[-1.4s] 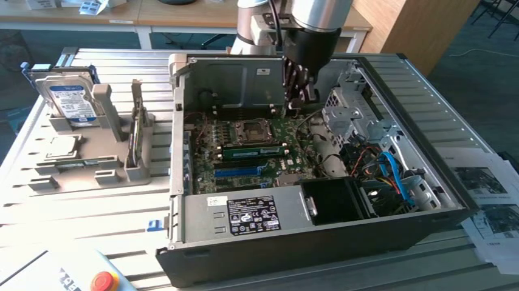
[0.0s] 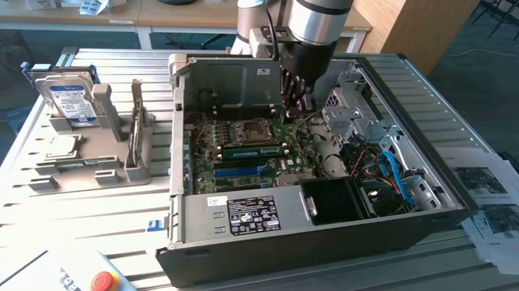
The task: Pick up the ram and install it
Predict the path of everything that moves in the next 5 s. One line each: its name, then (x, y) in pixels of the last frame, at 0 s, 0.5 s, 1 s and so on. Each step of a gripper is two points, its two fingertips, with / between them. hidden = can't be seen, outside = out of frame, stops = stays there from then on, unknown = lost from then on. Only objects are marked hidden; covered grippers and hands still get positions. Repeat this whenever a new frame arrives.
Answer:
gripper: (286, 121)/(286, 121) (286, 124)/(286, 124) (285, 127)/(285, 127) (284, 129)/(284, 129) (283, 132)/(283, 132) (283, 134)/(283, 134) (282, 136)/(282, 136) stops

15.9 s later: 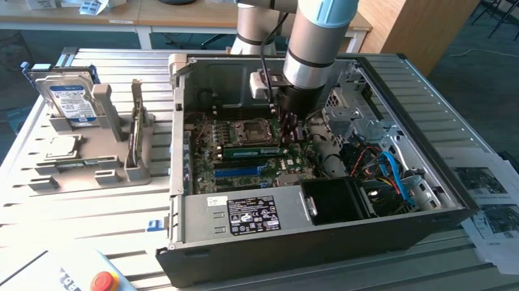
gripper: (283, 145)/(283, 145) (283, 144)/(283, 144) (282, 144)/(282, 144) (278, 144)/(278, 144) (272, 144)/(272, 144) (266, 145)/(266, 145) (261, 145)/(261, 145) (257, 145)/(257, 146) stops

